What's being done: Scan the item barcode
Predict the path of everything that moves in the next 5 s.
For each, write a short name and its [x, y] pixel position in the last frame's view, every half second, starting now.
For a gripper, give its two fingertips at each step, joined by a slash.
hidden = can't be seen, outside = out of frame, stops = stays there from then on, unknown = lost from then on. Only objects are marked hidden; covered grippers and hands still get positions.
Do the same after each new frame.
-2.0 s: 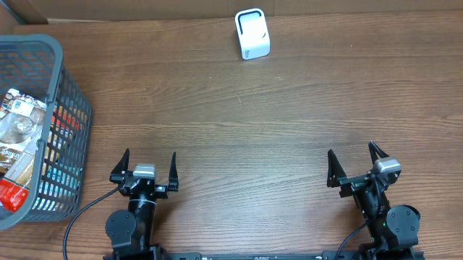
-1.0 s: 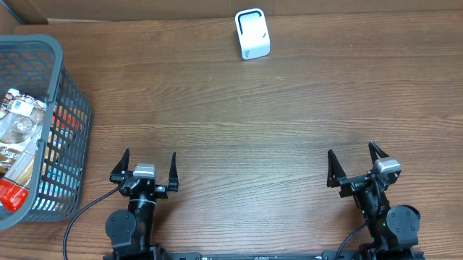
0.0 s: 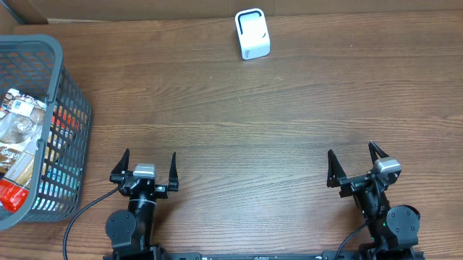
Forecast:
robot's left gripper: [131, 151]/[170, 154] [131, 151]/[170, 154] [131, 151]/[170, 154] [131, 151]/[170, 154] [130, 151]/[170, 153] [118, 140]/[162, 142] [95, 86]/[143, 86] outside/[2, 94] outside/[17, 123] outside/[38, 132] [22, 158]/[56, 145]
robot's right gripper: [331, 151]/[368, 143] [331, 151]/[368, 143] [331, 151]/[368, 143] [329, 152]/[366, 143] [322, 159]/[357, 145] [324, 142]/[360, 128] [314, 115]/[348, 103] [305, 121]/[334, 109] [309, 130]/[341, 119] [311, 135]/[343, 125] [308, 133]/[340, 125]

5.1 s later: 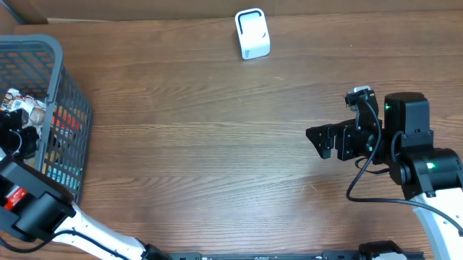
orange-ended spaghetti pack: [35, 160] [35, 160] [35, 158] [34, 155] [35, 155] [33, 152] [23, 124] [8, 81] [89, 96] [185, 119] [223, 132]
robot's left gripper: [25, 159]/[58, 146] [30, 163]/[63, 150] [49, 152]/[49, 152] [42, 148]/[42, 148] [32, 159]/[63, 141] [53, 160]/[56, 159] [40, 144]/[44, 142] outside [140, 37]/[144, 35] [210, 110]/[214, 109] [218, 141]/[230, 139]

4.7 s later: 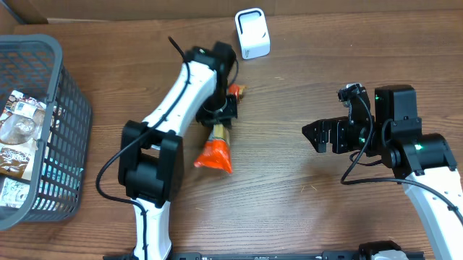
orange-ended spaghetti pack: [223, 129] [223, 135] [224, 142] stops
cream and brown snack pouch: [20, 135] [20, 135] [20, 135] [20, 135] [20, 135] [20, 135] [20, 135] [20, 134] [16, 124] [10, 109] [4, 93]
robot's left gripper: [220, 128]/[224, 128] [210, 144]/[243, 139] [178, 87]/[215, 78] [1, 120]/[34, 83] outside/[1, 132] outside/[13, 140] [1, 176]/[25, 146] [19, 173]/[40, 145] [20, 157]/[40, 132] [39, 137]/[41, 135] [3, 117]/[5, 114]

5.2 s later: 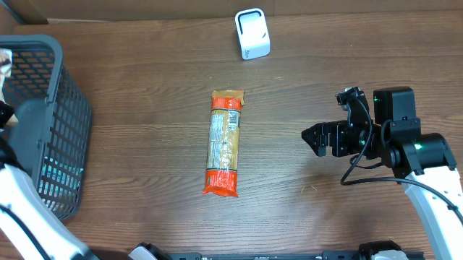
cream and brown snack pouch: [1, 87] [104, 57] [239, 101] [282, 134] [302, 136] stops
small teal packet: [59, 176] [59, 176] [59, 176] [59, 176] [59, 176] [59, 176] [59, 176] [60, 176] [61, 177] [61, 177] [14, 139]
robot's left gripper: outside [114, 73]/[116, 72] [232, 122]/[234, 121] [260, 150]/[283, 146] [215, 99]/[246, 88] [70, 89]/[100, 61] [9, 165]/[25, 125] [47, 190]/[61, 156] [57, 190]/[68, 162] [58, 176]/[59, 175] [3, 134]/[4, 132]

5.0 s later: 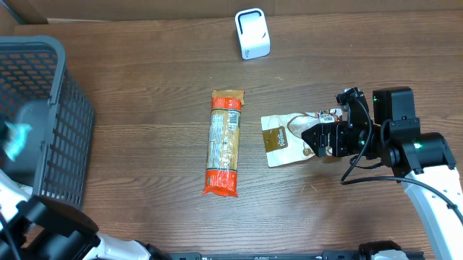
small teal packet: [14, 139] [84, 89] [173, 137] [185, 149] stops
white tube with gold cap: [30, 199] hidden [30, 199] [30, 199] hidden hidden hidden hidden hidden [10, 152] hidden
robot's left gripper: [3, 134]/[4, 132] [124, 79]/[125, 78] [187, 135]/[192, 135] [158, 102]/[195, 100] outside/[26, 100] [13, 198]/[29, 160] [30, 216]/[44, 180] [37, 216]/[50, 184] [46, 205]/[48, 197] [38, 178]/[38, 178] outside

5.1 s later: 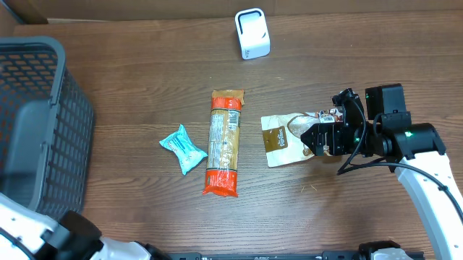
cream and brown snack pouch: [302, 136] [302, 136] [302, 136] [302, 136] [302, 136] [302, 136] [302, 136] [302, 136] [302, 134] [301, 128] [301, 127]
white tube with gold cap: hidden [150, 38] [224, 72] [252, 115] [252, 128] [250, 142] stops
robot's left gripper: outside [160, 35]/[160, 36] [224, 95]/[224, 95] [249, 128]/[250, 128] [248, 136]/[248, 136] [240, 137]/[256, 136] [204, 80]/[239, 73] [149, 63]/[193, 53] stops
robot's right gripper: [303, 139]/[333, 135] [303, 139]/[333, 136] [303, 140]/[333, 136] [303, 140]/[333, 137] [303, 141]/[333, 137] [303, 141]/[333, 137] [305, 136]/[332, 147] [303, 143]/[321, 162] [311, 141]/[318, 149] [315, 141]/[317, 142] [299, 130]/[316, 147]

